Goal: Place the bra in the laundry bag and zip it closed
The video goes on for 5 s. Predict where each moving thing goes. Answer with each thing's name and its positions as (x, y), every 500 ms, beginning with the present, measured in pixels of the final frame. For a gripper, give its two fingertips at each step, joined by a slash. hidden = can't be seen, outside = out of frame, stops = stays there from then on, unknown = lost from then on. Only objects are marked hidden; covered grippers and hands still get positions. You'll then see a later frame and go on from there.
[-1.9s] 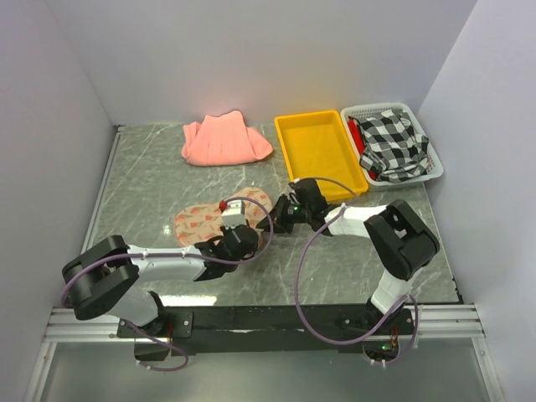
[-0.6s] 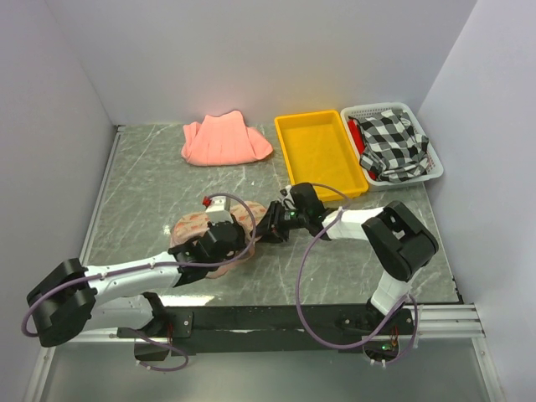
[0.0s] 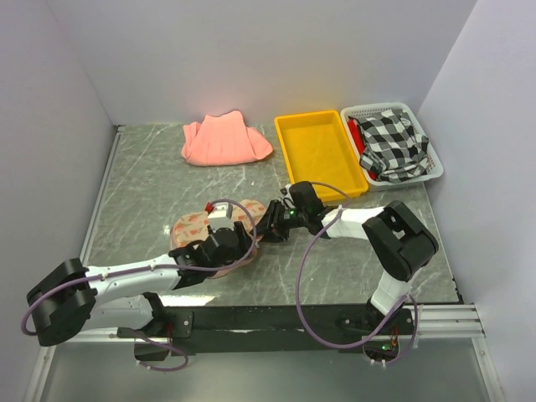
peach patterned laundry bag: (218, 234) (216, 234) (215, 232) (216, 231) (217, 229) (218, 228) (219, 227) (220, 226) (221, 224) stops
left gripper: (213, 228)/(241, 224) (208, 229)/(236, 224) (204, 234)/(231, 228) (206, 233)/(232, 227) (207, 232)/(233, 226) (209, 231)/(234, 225) (210, 229)/(235, 224) (212, 228)/(236, 223) stops

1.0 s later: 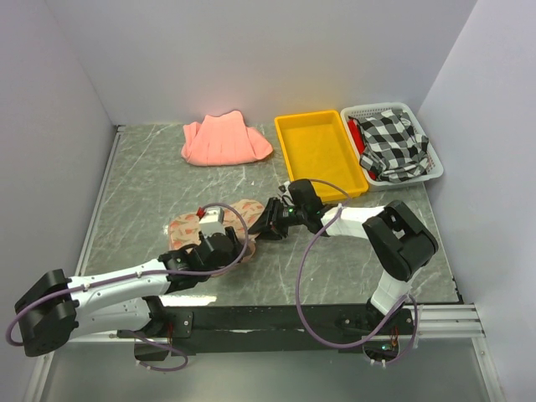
peach patterned laundry bag: (215, 232) (216, 231) (217, 229) (218, 228) (219, 227) (220, 226) (221, 224) (222, 223) (223, 222) stops
left gripper: (204, 234)/(231, 228) (206, 233)/(232, 227) (207, 232)/(233, 226) (209, 230)/(234, 225) (210, 229)/(235, 224) (212, 228)/(236, 223) (213, 227)/(237, 222) (214, 225)/(238, 221) (216, 224)/(239, 220) stops

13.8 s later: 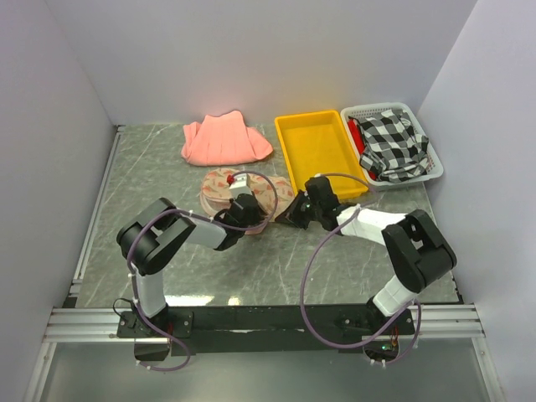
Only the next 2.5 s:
peach patterned laundry bag: (243, 197) (249, 197) (253, 196) (252, 192) (242, 189) (234, 188)
left gripper: (245, 198)/(258, 201) (250, 196)/(263, 199) (253, 193)/(266, 195) (250, 187)/(262, 190) (237, 187)/(249, 188) (229, 188)/(241, 188)
right gripper: (276, 219)/(280, 222) (279, 221)/(284, 224) (282, 225)/(287, 229) (283, 234)/(288, 237) (277, 230)/(284, 236) (271, 225)/(281, 233)

